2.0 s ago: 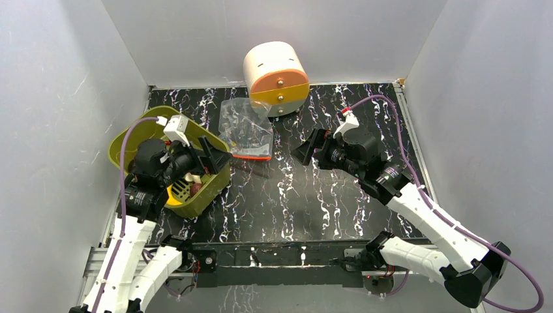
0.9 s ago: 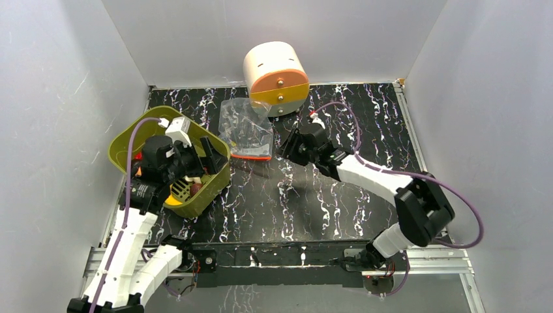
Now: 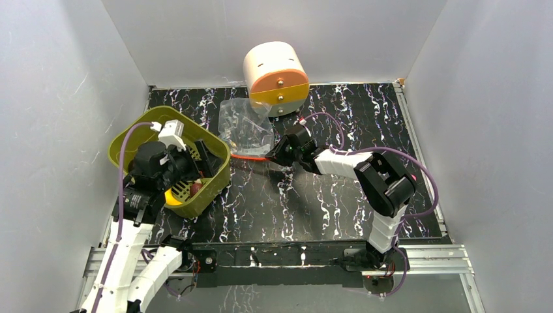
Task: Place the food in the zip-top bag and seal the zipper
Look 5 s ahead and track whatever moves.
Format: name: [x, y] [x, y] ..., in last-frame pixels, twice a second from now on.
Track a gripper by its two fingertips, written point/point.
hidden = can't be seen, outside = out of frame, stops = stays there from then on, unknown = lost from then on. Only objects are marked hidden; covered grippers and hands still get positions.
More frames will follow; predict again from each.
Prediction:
clear zip-top bag with red zipper: [246, 130] [250, 128] [264, 129] [286, 149] [286, 162] [273, 174] [269, 180] [273, 174] [274, 170] [274, 167] [276, 165]
left gripper: [221, 162]/[211, 176] [228, 166]/[215, 181] [231, 166]/[218, 182] [241, 169]/[225, 183] [253, 172]/[240, 186] [260, 176]/[264, 189] [262, 187]/[262, 190] [266, 181]/[265, 183] [266, 176]/[265, 178] stops
right gripper: [266, 156]/[270, 160] [268, 151]/[270, 153] [281, 145]/[282, 147] [286, 153]/[288, 156] [284, 160]/[286, 163] [279, 159]/[280, 163] [278, 156]/[280, 160] [282, 157]/[287, 163] [278, 162]/[283, 168] stops

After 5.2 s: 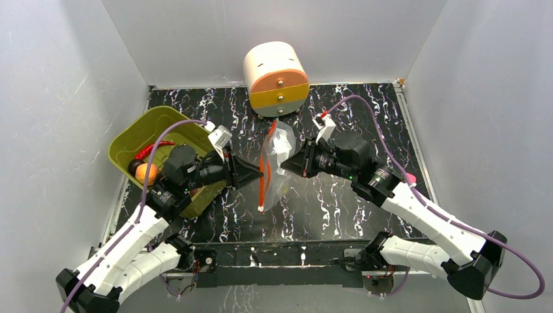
clear zip-top bag with red zipper: [276, 164] [275, 168] [269, 165] [264, 165] [260, 166] [263, 167] [266, 168] [261, 168] [271, 166] [283, 162] [283, 163]
right gripper: [281, 164]/[282, 167] [278, 167]/[280, 170] [278, 158]/[283, 165] [273, 156]/[280, 164] [263, 161]/[273, 170] [278, 161]/[282, 168] [292, 161]/[294, 166] [278, 166]/[281, 172] [292, 160]/[295, 165] [300, 155]/[303, 160] [296, 159]/[298, 163]

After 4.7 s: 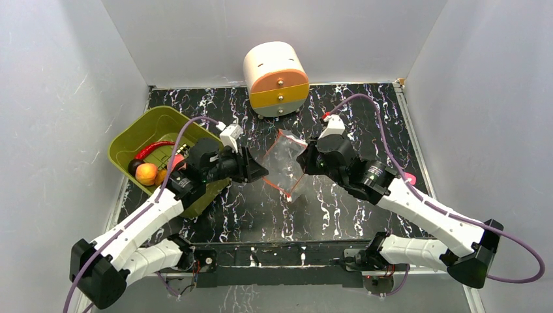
clear zip-top bag with red zipper: [285, 163] [281, 163] [283, 164] [287, 163] [293, 160] [314, 152] [304, 163] [297, 171] stops
left gripper: [268, 170]/[267, 174] [265, 165]/[264, 168] [264, 163]/[264, 166] [263, 164]/[262, 167] [259, 158]/[257, 164] [237, 148]/[236, 164] [214, 146]/[206, 157] [193, 145]/[179, 155] [191, 155]/[171, 164] stops
right gripper: [296, 158]/[299, 163] [295, 160]/[298, 164] [304, 160]/[307, 164] [309, 158]/[311, 162] [315, 157]/[317, 162] [330, 154]/[331, 158] [319, 159]/[321, 163] [311, 163]/[314, 166] stops

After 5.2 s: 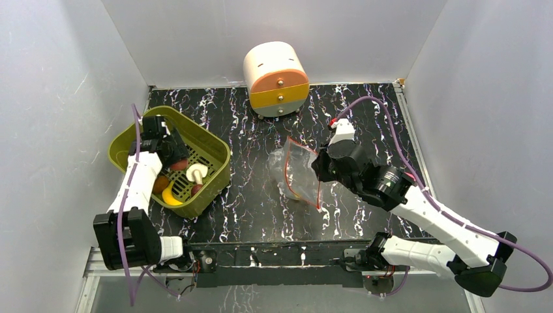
clear zip-top bag with red zipper: [297, 172] [303, 164] [303, 163] [293, 164] [284, 162] [277, 163] [273, 163] [277, 165] [280, 166] [282, 165] [284, 162]
pink-red peach: [178, 162] [184, 150] [197, 146] [213, 144] [226, 143] [250, 149] [270, 154] [273, 160] [270, 165] [276, 168] [286, 169]
left gripper: [188, 155]/[169, 164] [190, 145]/[179, 155] [198, 137]/[204, 147] [212, 136]/[219, 146] [225, 135]/[230, 145] [250, 142]/[253, 152] [271, 148]/[274, 157] [275, 154]/[278, 164] [274, 158]/[277, 168] [273, 156]/[277, 167] [269, 152]/[274, 161]
right gripper: [311, 164]/[314, 168] [316, 157]/[318, 160] [316, 156]/[318, 159] [306, 155]/[308, 160] [296, 154]/[299, 158] [288, 154]/[290, 159] [285, 152]/[287, 157] [286, 152]/[288, 156] [285, 154]/[288, 158] [288, 154]/[290, 157] [293, 153]/[295, 156]

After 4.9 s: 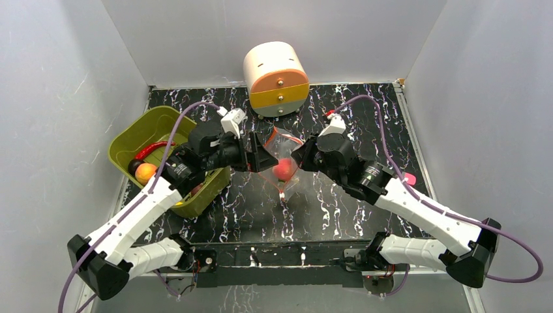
clear zip-top bag with red zipper: [283, 162] [283, 164] [282, 167] [283, 167] [284, 166] [290, 164] [297, 162] [301, 161] [304, 160] stops
pink-red peach: [284, 169] [286, 171] [284, 174] [285, 182] [285, 186] [301, 183] [313, 180] [313, 178] stops
left gripper: [273, 153]/[277, 163] [265, 156]/[268, 163] [263, 163]/[263, 166] [265, 162]/[265, 165] [267, 161]/[267, 164] [268, 160]/[268, 163] [268, 156]/[267, 161] [266, 146]/[264, 158] [253, 134]/[250, 149] [216, 122]/[212, 134] [188, 125]/[176, 139]
right gripper: [291, 153]/[294, 156] [293, 155]/[296, 158] [293, 157]/[296, 161] [299, 158]/[302, 162] [303, 158]/[305, 161] [309, 151]/[312, 155] [315, 147]/[317, 151] [316, 150]/[318, 154] stops

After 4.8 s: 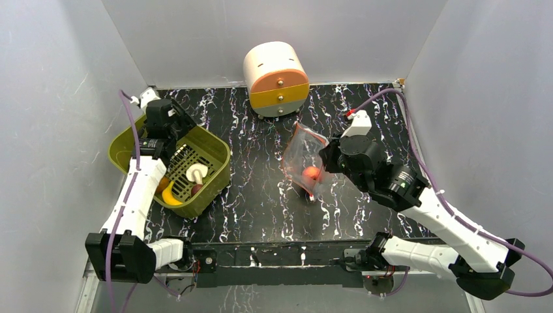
clear zip-top bag with red zipper: [306, 159] [308, 156] [305, 155] [305, 154] [305, 154] [305, 154] [305, 155] [303, 162] [299, 165] [291, 161] [281, 155]
pink-red peach: [312, 176] [312, 171] [311, 170] [312, 168] [312, 167] [311, 167] [311, 167] [305, 178] [305, 182] [302, 181] [283, 174]
red chili pepper: hidden [155, 148] [155, 148] [155, 148] [155, 148] [155, 148] [155, 148] [155, 148] [160, 138] [199, 124] [239, 121]
left gripper: [195, 124]/[182, 137] [175, 128]/[164, 144] [170, 130]/[162, 147] [170, 135]/[160, 149] [170, 138]/[160, 150] [169, 140]/[162, 150] [167, 141]/[163, 148] [169, 143]/[165, 150] [173, 139]/[169, 146] [210, 133]/[207, 139] [246, 134]/[245, 140]
right gripper: [319, 152]/[321, 156] [321, 149]/[324, 152] [318, 147]/[321, 151] [317, 145]/[320, 149] [317, 144]/[320, 149] [316, 145]/[319, 149] [316, 145]/[319, 150] [314, 153]/[317, 157] [310, 155]/[313, 160] [300, 150]/[303, 155] [290, 145]/[293, 149]

